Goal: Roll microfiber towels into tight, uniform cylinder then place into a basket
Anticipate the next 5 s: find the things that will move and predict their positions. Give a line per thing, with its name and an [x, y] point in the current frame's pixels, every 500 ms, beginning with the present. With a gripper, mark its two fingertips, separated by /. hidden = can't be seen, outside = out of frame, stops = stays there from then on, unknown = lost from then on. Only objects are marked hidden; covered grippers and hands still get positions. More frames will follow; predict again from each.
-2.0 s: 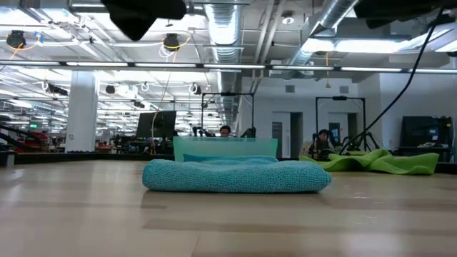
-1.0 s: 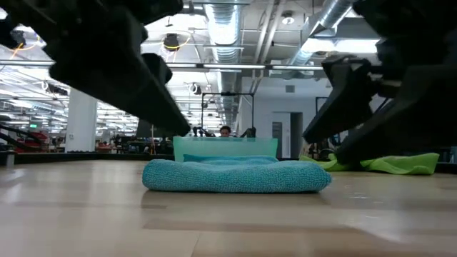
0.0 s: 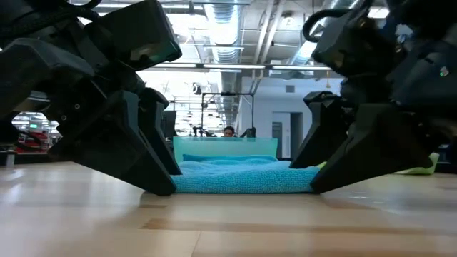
blue microfiber towel: [236, 175] [236, 176] [236, 176] [242, 177] [250, 178] [255, 178] [255, 178] [251, 178] stops
left gripper: [169, 194]/[181, 176] [179, 172]/[189, 159] [189, 149]/[197, 142] [211, 145]/[218, 140] [219, 170]/[224, 167] [225, 180]/[228, 177] [226, 179]/[229, 177] [225, 178]/[228, 175] [226, 179]/[229, 176] [222, 167]/[227, 163] [215, 157]/[223, 152]
right gripper: [313, 191]/[291, 168] [313, 190]/[299, 169] [313, 190]/[308, 170] [326, 181]/[323, 160] [336, 112]/[331, 90] [340, 122]/[316, 110] [343, 189]/[310, 171] [325, 198]/[305, 180] [311, 192]/[303, 176] [316, 185]/[310, 169] [321, 176]/[314, 162]

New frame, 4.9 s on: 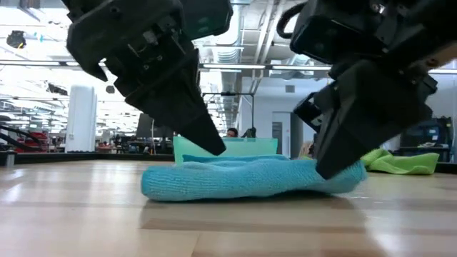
blue microfiber towel: [251, 177] [246, 176] [244, 175] [239, 175] [233, 175] [229, 175] [225, 172] [218, 167] [216, 163] stops
left gripper: [217, 155]/[225, 150] [206, 165]/[215, 160] [204, 176]/[212, 172] [211, 170]/[220, 167] [219, 165]/[228, 161] [230, 162]/[238, 158] [237, 161]/[245, 158] [235, 160]/[242, 157] [239, 150]/[247, 146] [252, 122]/[259, 118] [265, 95]/[272, 90]
right gripper: [323, 178]/[316, 163] [313, 171]/[307, 156] [309, 165]/[303, 152] [304, 165]/[298, 153] [299, 165]/[293, 155] [294, 165]/[289, 156] [285, 160]/[280, 151] [273, 156]/[269, 148] [271, 162]/[267, 153] stops

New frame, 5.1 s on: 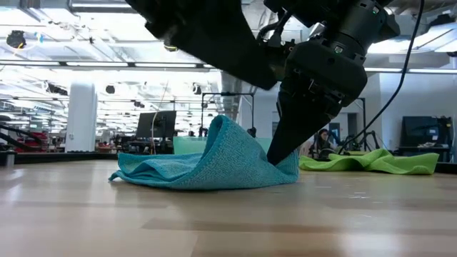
blue microfiber towel: [215, 163] [211, 168] stops
left gripper: [267, 89]/[275, 84] [241, 131]/[248, 127] [220, 166]/[225, 162] [216, 171]/[220, 168] [213, 173]/[216, 170] [211, 173]/[214, 171] [206, 174]/[209, 172] [195, 175]/[199, 172] [184, 175]/[188, 173] stops
right gripper: [272, 164]/[268, 156] [272, 165]/[268, 158] [271, 166]/[268, 159] [271, 166]/[267, 159] [271, 147]/[268, 141] [273, 115]/[268, 111] [268, 147]/[263, 142] [269, 154]/[264, 149] [273, 149]/[269, 145] [274, 138]/[266, 133] [267, 157]/[261, 153]

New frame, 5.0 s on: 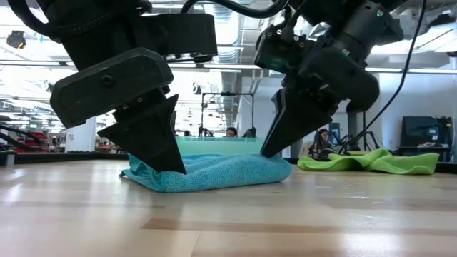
blue microfiber towel: [210, 171] [207, 173] [207, 173] [206, 172] [205, 171] [205, 172] [206, 172] [216, 172] [224, 174] stops
left gripper: [183, 175]/[186, 173] [182, 174]/[185, 172] [182, 175]/[185, 173] [184, 170]/[189, 168] [193, 120]/[200, 116] [202, 149]/[209, 145] [207, 170]/[214, 166] [206, 174]/[211, 171] [205, 175]/[210, 167] stops
right gripper: [267, 157]/[261, 153] [273, 169]/[264, 166] [273, 171]/[265, 167] [274, 171]/[265, 167] [274, 171]/[265, 166] [274, 171]/[265, 166] [274, 171]/[265, 167] [281, 171]/[270, 167] [291, 173]/[280, 170] [294, 176]/[284, 173] [294, 145]/[286, 140]

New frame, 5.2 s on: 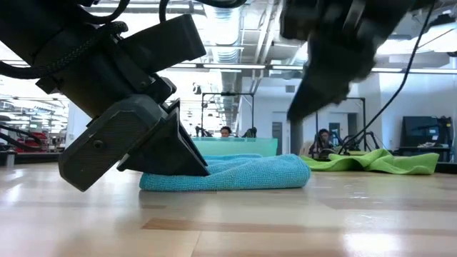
blue microfiber towel: [226, 173] [226, 173] [226, 173] [226, 173] [225, 173] [222, 173] [215, 172] stops
left gripper: [206, 177]/[208, 166] [206, 177]/[208, 166] [206, 177]/[208, 166] [206, 177]/[208, 166] [206, 177]/[208, 166] [203, 176]/[205, 165] [186, 151]/[191, 138] [166, 113]/[176, 98] [151, 157]/[166, 140] [154, 174]/[170, 153] [151, 189]/[163, 162]
right gripper: [294, 124]/[288, 117] [322, 106]/[312, 100] [309, 147]/[290, 131] [300, 170]/[278, 149] [297, 180]/[278, 159] [291, 189]/[279, 167] [277, 185]/[275, 167] [272, 182]/[272, 167] [274, 183]/[273, 168] stops

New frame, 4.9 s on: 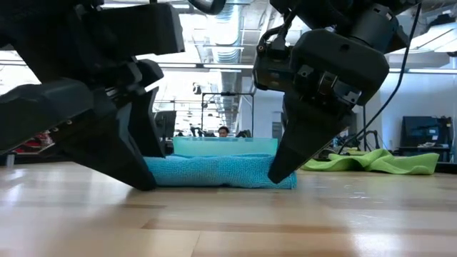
blue microfiber towel: [212, 171] [225, 170] [240, 168] [242, 171] [245, 169] [251, 174] [261, 174] [266, 173] [268, 178] [283, 178] [286, 178]
left gripper: [149, 190]/[164, 161] [147, 177]/[155, 157] [134, 158]/[145, 142] [151, 159]/[157, 145] [149, 157]/[155, 144] [157, 165]/[162, 151] [156, 162]/[162, 149] [150, 152]/[158, 140] [125, 163]/[151, 139] [54, 179]/[127, 125] [117, 141]/[139, 135]
right gripper: [274, 183]/[273, 168] [306, 182]/[301, 166] [353, 179]/[338, 161] [341, 187]/[331, 169] [349, 180]/[338, 163] [350, 186]/[338, 168] [374, 182]/[358, 165] [397, 185]/[377, 167] [393, 199]/[375, 179] [409, 203]/[389, 182] [412, 203]/[391, 183]

